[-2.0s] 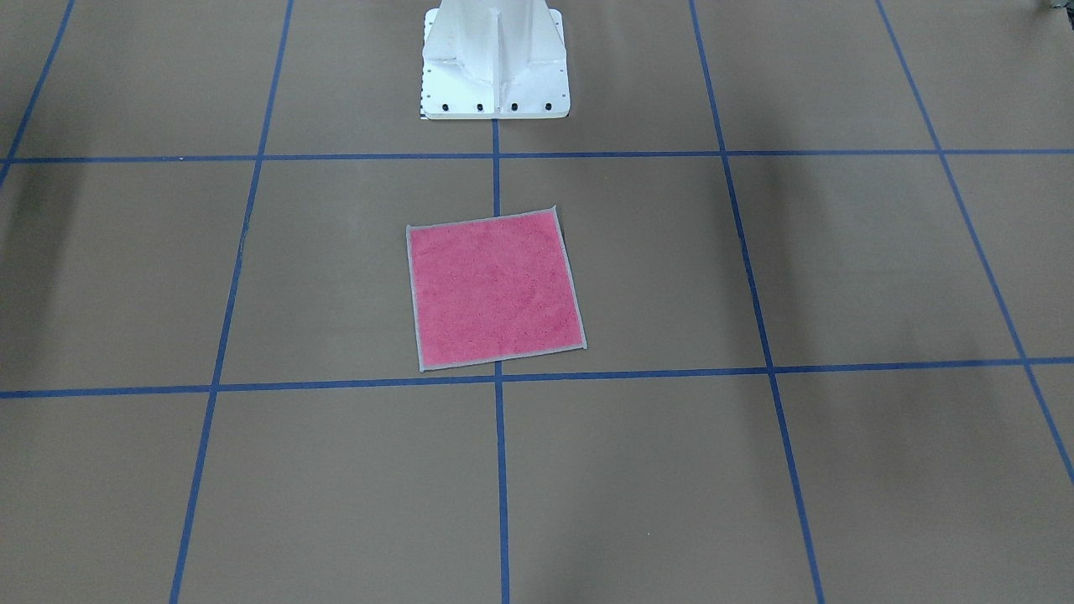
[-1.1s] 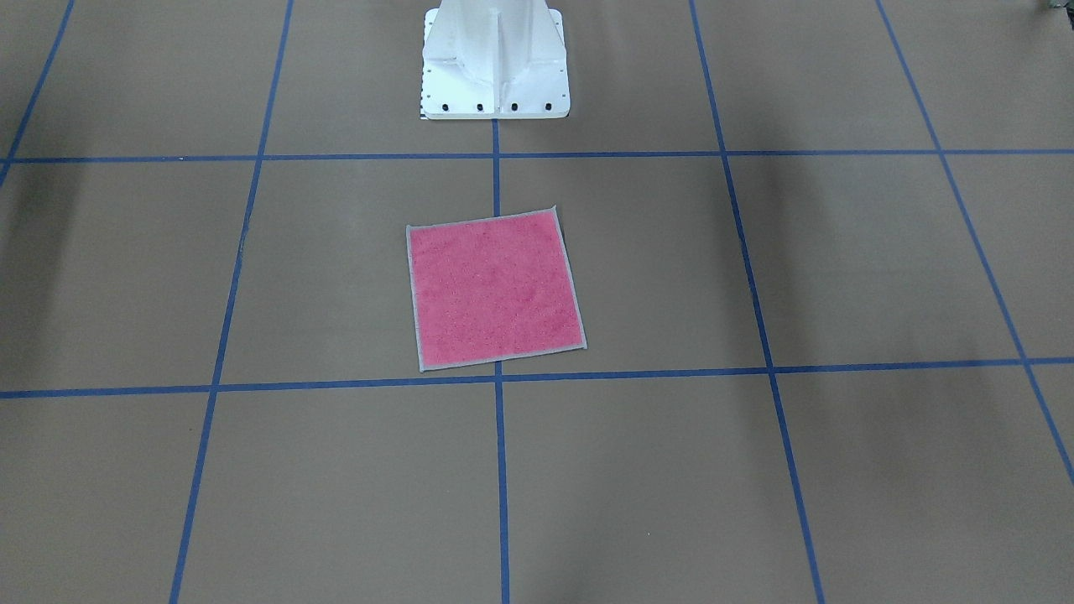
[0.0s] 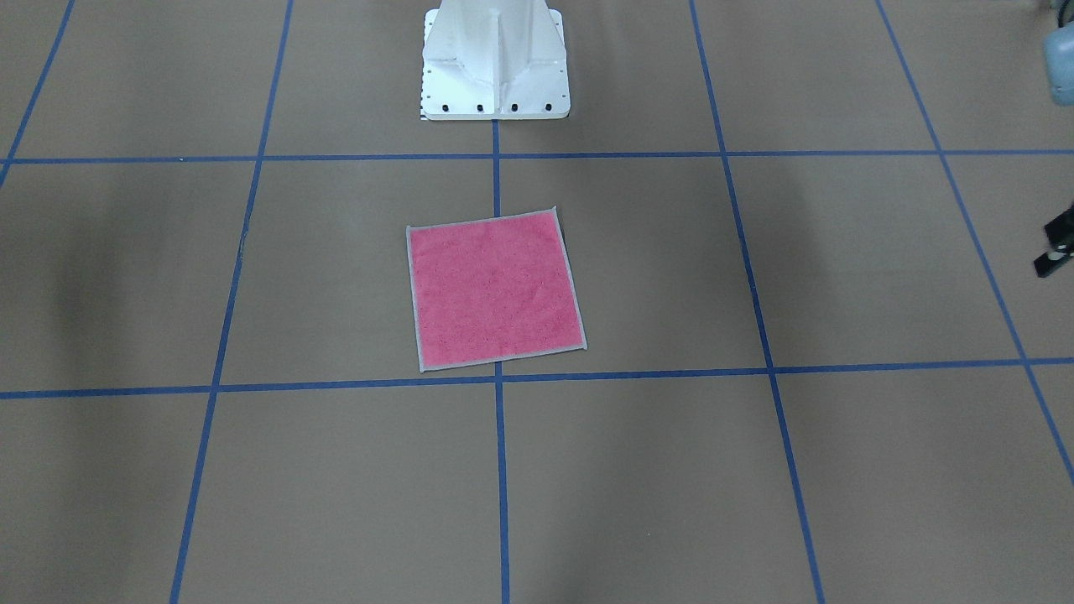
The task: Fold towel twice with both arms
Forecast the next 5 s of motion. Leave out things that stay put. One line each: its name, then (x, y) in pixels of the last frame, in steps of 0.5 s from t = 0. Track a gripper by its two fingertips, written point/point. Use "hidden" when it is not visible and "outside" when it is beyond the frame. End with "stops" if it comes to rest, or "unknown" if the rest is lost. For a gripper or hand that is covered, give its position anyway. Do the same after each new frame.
robot's left gripper: outside/(1037, 270) (866, 294)/(802, 279) (715, 256)/(663, 254) (605, 215)/(558, 217) (568, 202)/(524, 204) (561, 212)/(520, 216) (557, 215)/(524, 219) (547, 218)/(532, 220) stops
robot's right gripper: outside (113, 357)/(41, 369) (279, 310)/(224, 318) (353, 279)/(300, 290) (382, 259)/(330, 272) (389, 251)/(338, 265) (392, 249)/(341, 263) (398, 244)/(347, 259) (407, 236)/(357, 250) (428, 229)/(379, 241) (434, 226)/(388, 237)

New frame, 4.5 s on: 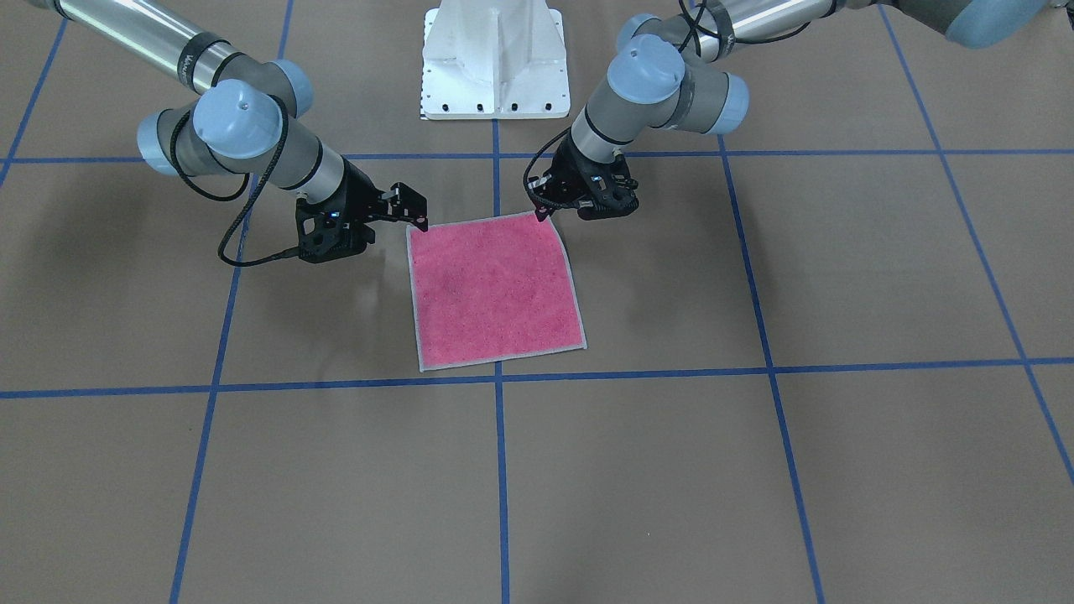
robot's right gripper: (427, 229)/(378, 241) (434, 226)/(388, 237) (434, 228)/(397, 236) (436, 226)/(404, 234) (434, 228)/(406, 234) (434, 227)/(404, 234) (431, 228)/(403, 235) (431, 229)/(406, 235) (420, 231)/(420, 231) (425, 226)/(424, 227) (432, 214)/(432, 214)

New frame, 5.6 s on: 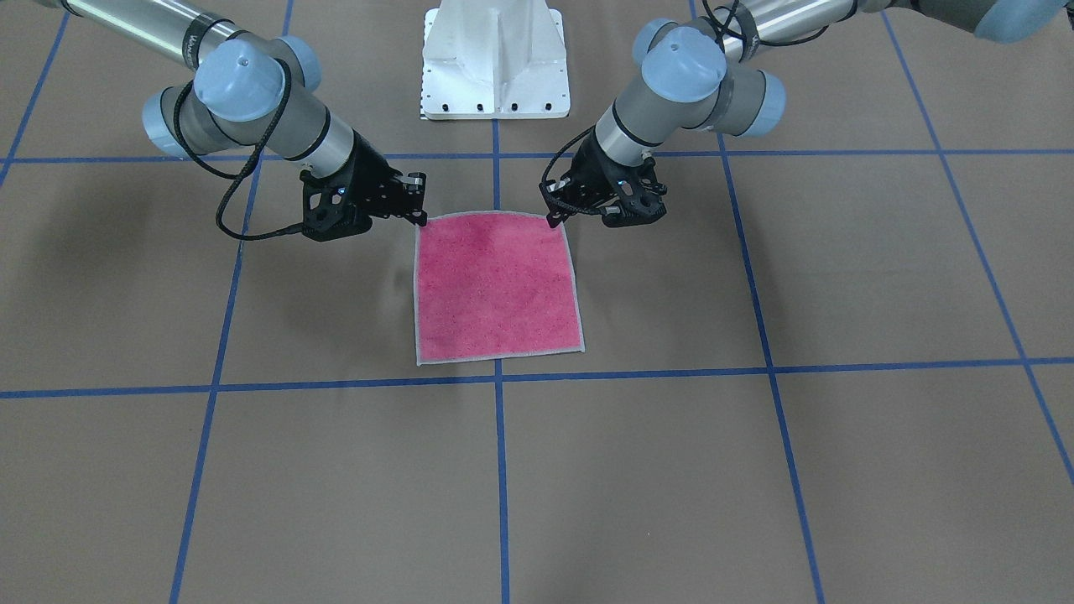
pink and grey towel: (497, 287) (498, 295) (499, 303) (499, 311) (500, 318) (500, 322) stops
robot's left gripper: (551, 224)/(550, 224) (560, 236)/(560, 236) (568, 247)/(568, 247) (569, 265)/(569, 265) (567, 280)/(567, 280) (570, 291)/(570, 291) (567, 302)/(567, 302) (569, 311)/(569, 311) (572, 313)/(572, 313) (578, 311)/(564, 316) (596, 303)/(549, 318)
robot's right gripper: (426, 224)/(425, 224) (425, 241)/(425, 241) (423, 271)/(423, 271) (422, 289)/(422, 289) (427, 296)/(427, 296) (429, 306)/(428, 306) (432, 317)/(432, 317) (430, 323)/(429, 323) (428, 326)/(427, 326) (430, 327)/(424, 327) (444, 328)/(400, 329)

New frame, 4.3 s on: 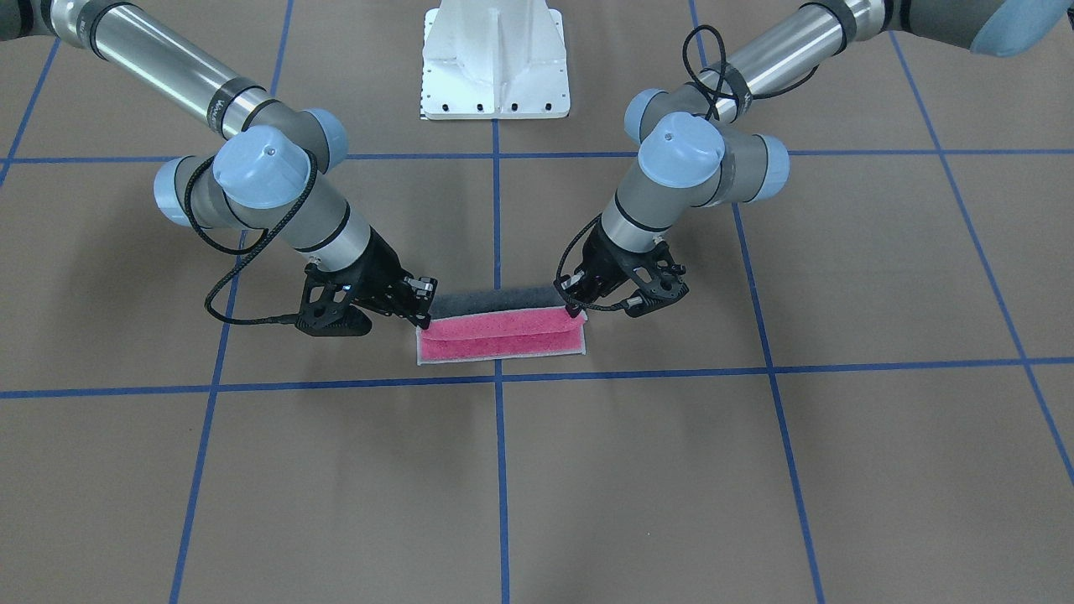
robot's left gripper: (573, 313)/(570, 314) (591, 306)/(553, 318) (594, 307)/(547, 322) (634, 317)/(586, 336) (707, 330)/(657, 346) (723, 329)/(674, 345) stops
robot's right gripper: (427, 327)/(427, 327) (439, 329)/(411, 329) (441, 330)/(386, 330) (432, 321)/(378, 314) (443, 307)/(390, 299) (443, 308)/(394, 300) (444, 313)/(398, 306) (447, 314)/(404, 308) stops

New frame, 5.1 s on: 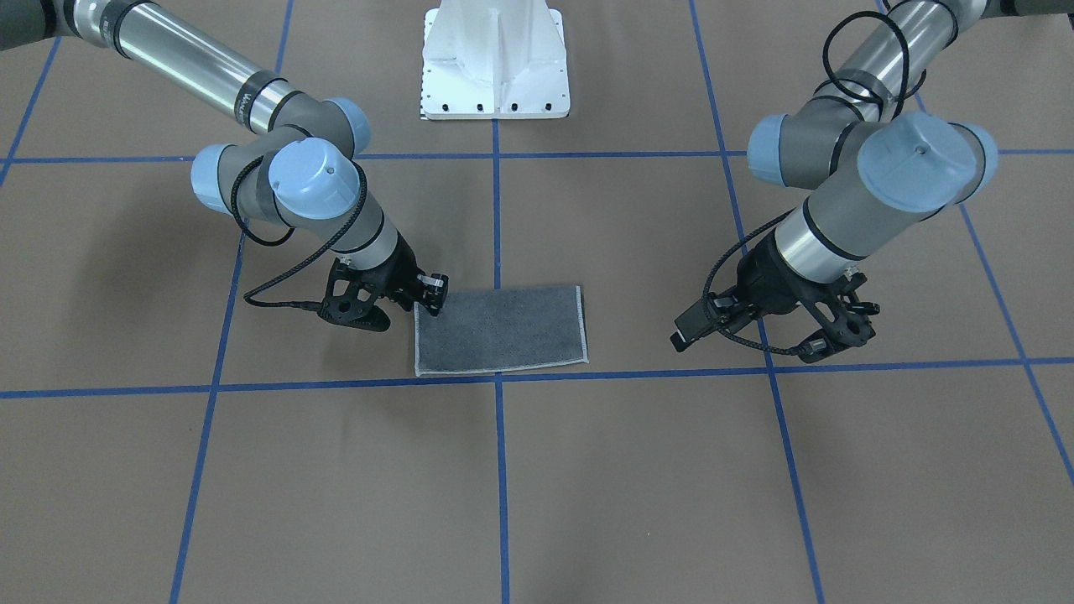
pink and grey towel: (500, 329) (500, 321) (500, 313) (512, 290) (526, 264) (539, 242) stops
robot's left gripper: (726, 329)/(677, 345) (727, 330)/(678, 346) (737, 335)/(688, 351) (743, 337)/(694, 353) (749, 338)/(701, 355) (756, 338)/(708, 354) (757, 338)/(709, 354) (741, 330)/(694, 346) (670, 265)/(628, 285) (616, 196)/(577, 210) (589, 168)/(550, 180)
robot's right gripper: (438, 314)/(412, 310) (428, 309)/(428, 309) (442, 274)/(442, 274) (475, 223)/(474, 223) (524, 182)/(524, 182) (556, 181)/(556, 181) (588, 178)/(556, 181) (544, 217)/(489, 218) (407, 278)/(351, 278) (369, 303)/(312, 303) (371, 305)/(315, 304)

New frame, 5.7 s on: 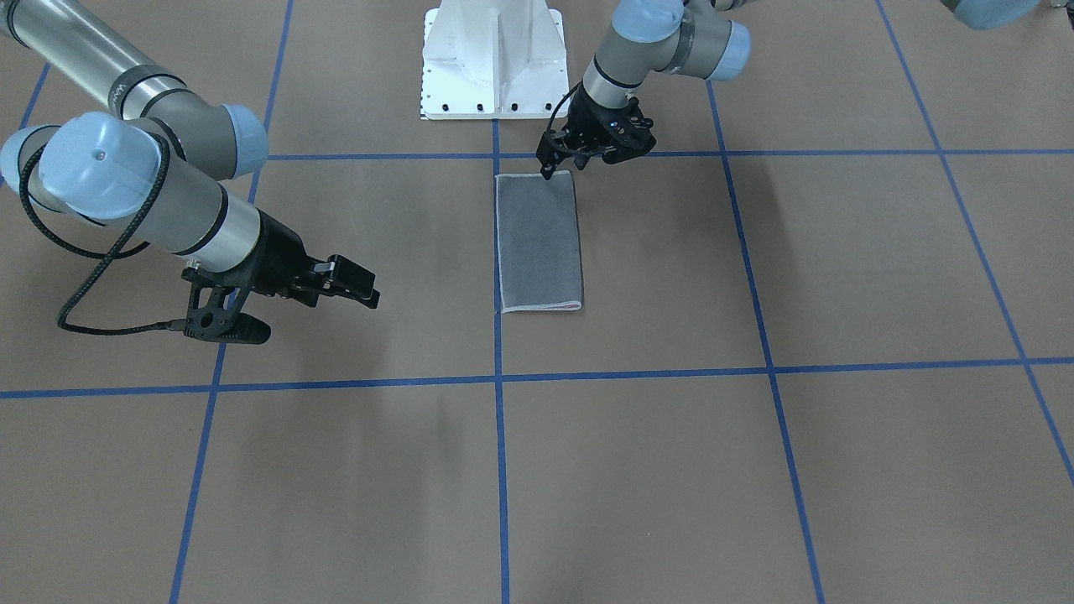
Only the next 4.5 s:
robot's left gripper: (576, 167)/(543, 177) (576, 175)/(548, 183) (574, 177)/(549, 184) (569, 176)/(545, 183) (569, 177)/(545, 184) (570, 179)/(547, 185) (570, 178)/(548, 184) (567, 177)/(547, 183) (554, 177)/(553, 177) (529, 168)/(528, 168)

